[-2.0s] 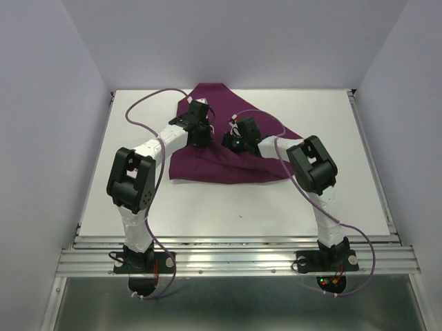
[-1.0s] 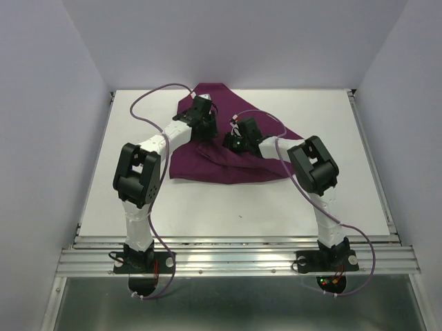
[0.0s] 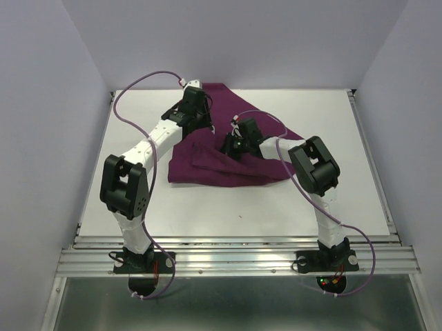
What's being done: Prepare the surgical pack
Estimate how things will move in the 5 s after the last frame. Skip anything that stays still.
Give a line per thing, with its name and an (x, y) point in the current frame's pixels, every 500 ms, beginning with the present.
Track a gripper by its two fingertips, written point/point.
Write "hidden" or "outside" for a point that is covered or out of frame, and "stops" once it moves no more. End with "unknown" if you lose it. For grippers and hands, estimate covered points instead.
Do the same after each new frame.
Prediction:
left gripper: (202, 129)/(211, 126) (187, 130)/(196, 126) (179, 153)/(188, 149) (177, 161)/(185, 158) (178, 159)/(184, 157) stops
right gripper: (222, 151)/(237, 159) (222, 151)/(237, 159) (222, 151)/(237, 159) (222, 151)/(237, 159) (222, 151)/(237, 160) (227, 152)/(242, 159) (239, 154)/(254, 158) (233, 180)/(242, 184) (230, 176)/(235, 180) (230, 162)/(234, 166) (238, 152)/(242, 155)

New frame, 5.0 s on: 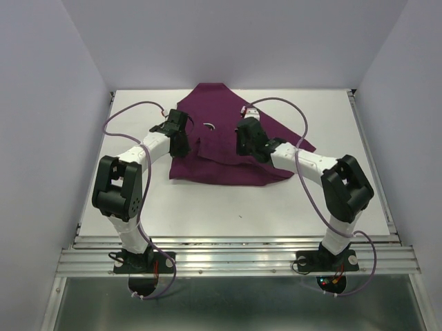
purple surgical drape: (228, 142) (228, 142) (228, 141) (228, 141) (228, 141) (228, 141) (228, 141) (232, 144) (237, 160) (240, 172) (240, 172)
metal instrument tray: (200, 145) (200, 145) (200, 145) (200, 145) (200, 145) (200, 145) (201, 145) (205, 150) (209, 167) (210, 175) (209, 175)
left gripper: (180, 157)/(184, 157) (181, 157)/(185, 156) (181, 157)/(185, 156) (180, 151)/(186, 150) (175, 144)/(184, 140) (163, 145)/(173, 138) (165, 154)/(174, 150) (172, 164)/(181, 162) (177, 181)/(186, 179) (174, 183)/(184, 180) (169, 163)/(180, 157)
right gripper: (238, 152)/(242, 155) (234, 175)/(239, 179) (229, 154)/(233, 157) (241, 151)/(245, 153) (240, 156)/(244, 159) (226, 150)/(231, 152) (219, 154)/(224, 156) (224, 161)/(229, 163) (231, 182)/(236, 184) (231, 188)/(237, 190) (233, 164)/(238, 166)

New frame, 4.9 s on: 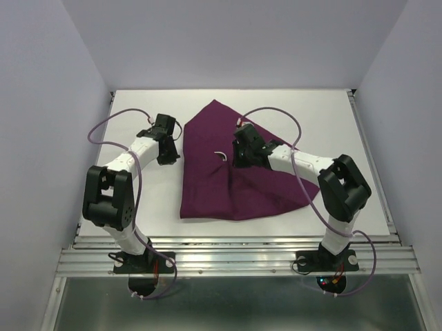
left gripper: (168, 164)/(180, 157) (174, 160)/(183, 155) (173, 146)/(183, 141) (179, 151)/(189, 146) (181, 148)/(190, 143) (180, 142)/(189, 137) (183, 144)/(190, 141) (181, 138)/(190, 133) (175, 129)/(184, 124) (172, 134)/(181, 127) (172, 144)/(180, 136)
right gripper: (234, 165)/(240, 168) (227, 156)/(232, 158) (238, 137)/(243, 139) (228, 123)/(238, 124) (223, 120)/(234, 120) (222, 120)/(232, 121) (230, 118)/(234, 120) (230, 112)/(234, 114) (227, 116)/(236, 118) (227, 118)/(237, 120) (230, 120)/(235, 121)

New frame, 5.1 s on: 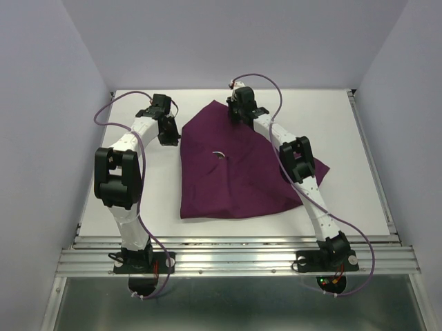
purple surgical drape: (239, 170) (240, 170) (241, 174) (241, 184) (246, 189) stops
left gripper: (172, 146)/(180, 138) (171, 145)/(179, 137) (166, 144)/(175, 137) (165, 149)/(173, 143) (167, 154)/(174, 148) stops
right gripper: (231, 120)/(235, 121) (233, 122)/(237, 123) (231, 135)/(235, 137) (231, 171)/(235, 174) (233, 190)/(240, 194) (232, 192)/(243, 196) (234, 184)/(244, 188) (236, 176)/(244, 180) (234, 173)/(241, 177) (229, 186)/(238, 190) (225, 204)/(236, 208)

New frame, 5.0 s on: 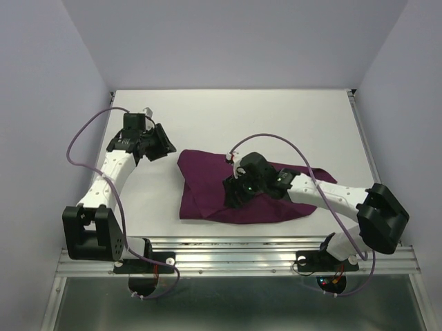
left gripper: (166, 156)/(176, 150) (181, 190)/(191, 185) (195, 212)/(205, 207) (200, 212)/(210, 207) (202, 212)/(215, 208) (202, 212)/(215, 208) (206, 212)/(210, 209) (210, 202)/(214, 199) (213, 197)/(217, 194) (213, 197)/(218, 194) (216, 189)/(220, 186)
right gripper: (225, 204)/(236, 208) (269, 168)/(283, 171) (267, 168)/(280, 171) (267, 167)/(280, 171) (267, 167)/(280, 171) (266, 167)/(280, 171) (264, 168)/(278, 172) (298, 157)/(311, 166) (291, 174)/(303, 184) (286, 175)/(296, 184) (288, 159)/(293, 163)

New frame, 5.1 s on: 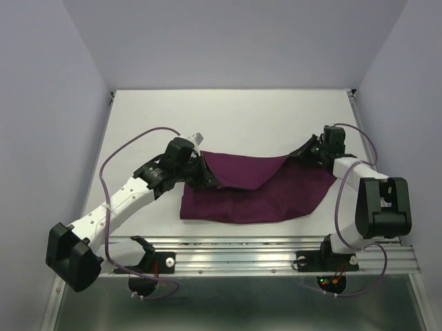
left gripper: (217, 186)/(220, 183) (220, 182)/(223, 179) (221, 183)/(225, 180) (222, 185)/(226, 182) (222, 183)/(226, 180) (225, 191)/(229, 188) (229, 198)/(232, 196) (230, 204)/(234, 201) (229, 210)/(233, 208) (230, 214)/(234, 211) (234, 209)/(238, 206)
right gripper: (289, 154)/(293, 157) (292, 144)/(303, 156) (283, 153)/(294, 164) (272, 166)/(281, 173) (276, 149)/(279, 152) (277, 149)/(280, 152) (277, 153)/(280, 156) (277, 157)/(281, 160) (279, 157)/(286, 164) (282, 152)/(296, 167) (285, 156)/(297, 168)

